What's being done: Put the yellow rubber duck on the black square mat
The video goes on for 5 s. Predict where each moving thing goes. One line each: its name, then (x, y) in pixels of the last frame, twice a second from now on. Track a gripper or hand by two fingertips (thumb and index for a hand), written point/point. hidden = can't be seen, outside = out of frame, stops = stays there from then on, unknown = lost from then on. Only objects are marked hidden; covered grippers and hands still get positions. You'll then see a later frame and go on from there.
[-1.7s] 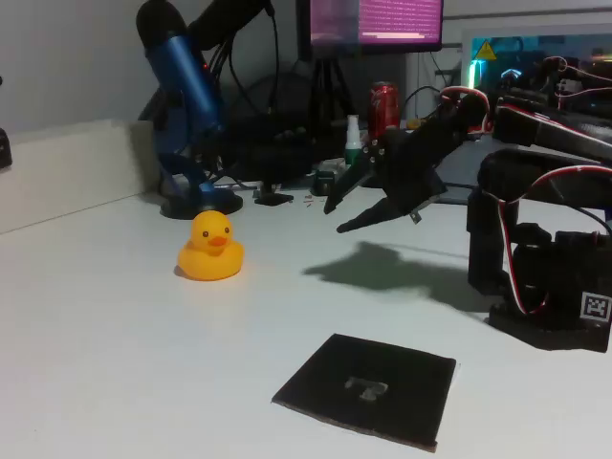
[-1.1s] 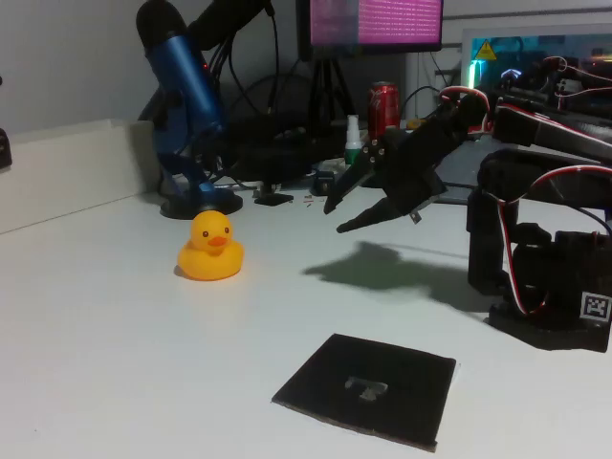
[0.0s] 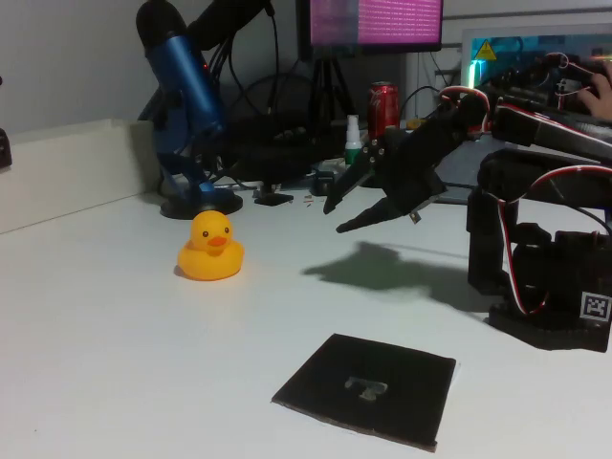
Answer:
human hand on the left: (580, 94)/(595, 77) (536, 85)/(537, 68) (492, 76)/(478, 60) (467, 76)/(446, 64) (461, 85)/(440, 77) (455, 82)/(440, 77) (453, 83)/(441, 77) (451, 81)/(435, 73) (448, 74)/(429, 64) (443, 73)/(421, 61) (437, 84)/(416, 73)
human hand on the right: outside outside (585, 48)/(593, 8) (575, 42)/(583, 6) (559, 33)/(571, 5) (557, 32)/(571, 6) (557, 45)/(570, 11) (554, 58)/(566, 35) (553, 59)/(563, 39) (551, 59)/(559, 39) (547, 59)/(551, 39)
gripper: (337, 230)/(330, 220) (321, 179)/(315, 168) (287, 151)/(280, 141) (261, 163)/(253, 154) (225, 214)/(214, 206) (224, 221)/(213, 214) (239, 208)/(229, 201) (246, 202)/(237, 194) (245, 201)/(210, 175) (226, 174)/(193, 143) (219, 203)/(184, 176)

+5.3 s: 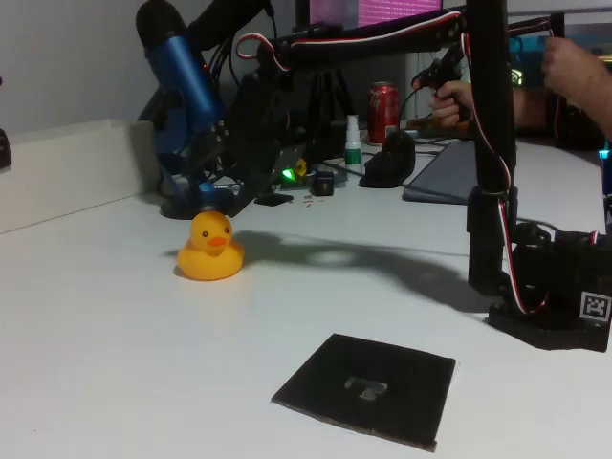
human hand on the left: (438, 94)/(416, 84) (439, 103)/(417, 97) (440, 105)/(418, 100) (443, 106)/(421, 101) (447, 107)/(425, 104) (449, 110)/(426, 106) (451, 115)/(426, 111) (452, 114)/(426, 111) (449, 110)/(423, 105) (445, 105)/(421, 98) (438, 102)/(414, 93)
human hand on the right: (545, 59)/(548, 39) (542, 61)/(542, 43) (541, 67)/(541, 49) (541, 78)/(543, 59) (543, 81)/(544, 58) (544, 83)/(544, 59) (543, 90)/(543, 71) (542, 119)/(542, 130) (541, 124)/(541, 142) stops
gripper: (223, 214)/(187, 189) (243, 241)/(209, 220) (245, 243)/(210, 223) (248, 247)/(213, 228) (258, 252)/(222, 234) (260, 253)/(223, 236) (259, 262)/(221, 246) (259, 262)/(221, 246) (258, 263)/(219, 247) (255, 258)/(217, 241) (250, 255)/(213, 237)

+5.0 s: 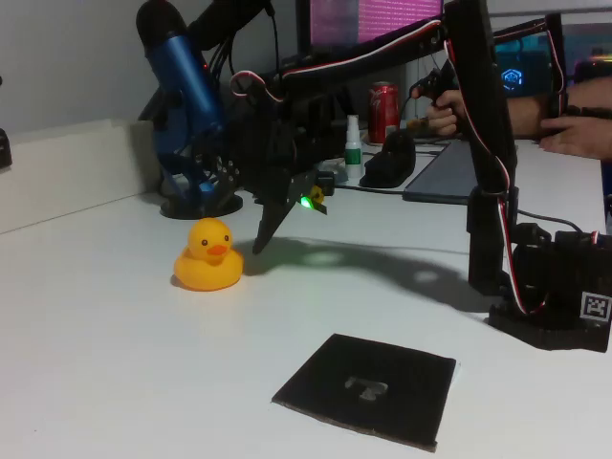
yellow rubber duck: (208, 258) (208, 258) (208, 258) (208, 258) (210, 258) (213, 258) (213, 247) (200, 193) (205, 210) (248, 251) (310, 276)
human hand on the left: (438, 102)/(414, 93) (438, 105)/(413, 97) (438, 106)/(413, 97) (438, 106)/(414, 97) (438, 107)/(415, 99) (438, 107)/(418, 101) (440, 101)/(421, 96) (449, 73)/(430, 67) (471, 74)/(457, 65) outside outside
human hand on the right: (541, 123)/(540, 143) (541, 123)/(540, 143) (541, 124)/(540, 143) (541, 124)/(540, 143) (541, 124)/(540, 143) (541, 125)/(540, 143) (540, 125)/(540, 144) (539, 125)/(540, 144) (544, 127)/(540, 145) (550, 128)/(542, 146) (553, 129)/(545, 147)
gripper: (250, 255)/(213, 237) (239, 246)/(203, 226) (228, 263)/(187, 245) (233, 259)/(194, 240) (232, 262)/(192, 244) (232, 263)/(198, 247) (230, 261)/(205, 249) (214, 217)/(190, 201) (208, 206)/(176, 190) (280, 262)/(239, 259) (343, 265)/(306, 273)

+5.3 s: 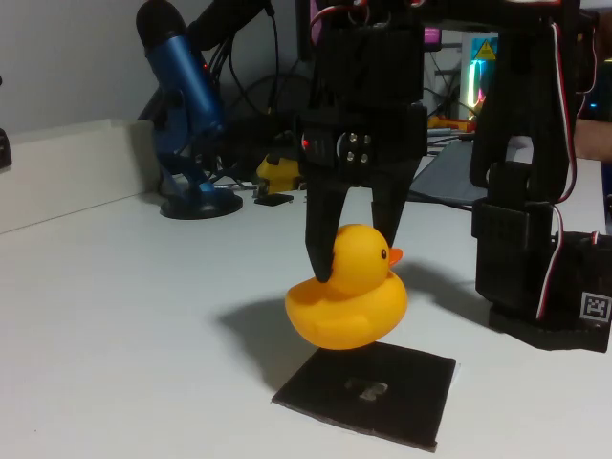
yellow rubber duck: (347, 291) (376, 308) (395, 320) (391, 319) (388, 318) (384, 317) (382, 324) (381, 332) (383, 336) (393, 337) (402, 338)
gripper: (369, 270)/(335, 282) (396, 285)/(366, 301) (413, 294)/(386, 314) (402, 280)/(372, 296) (398, 287)/(369, 302) (403, 293)/(375, 310) (398, 307)/(369, 325) (399, 307)/(365, 328) (393, 295)/(339, 323) (389, 265)/(333, 281) (331, 199)/(268, 189)

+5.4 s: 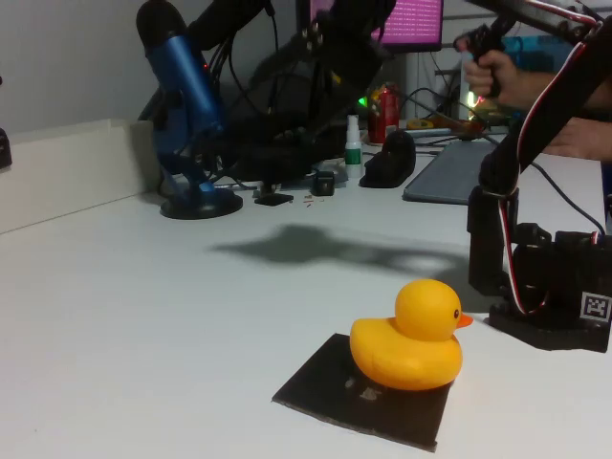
human hand on the left: (480, 61)/(461, 44) (494, 96)/(483, 90) outside outside outside outside outside outside outside outside outside
gripper: (297, 141)/(255, 110) (321, 206)/(315, 200) (325, 234)/(321, 228) (323, 233)/(319, 226) (324, 233)/(319, 227) (327, 243)/(323, 237) stops

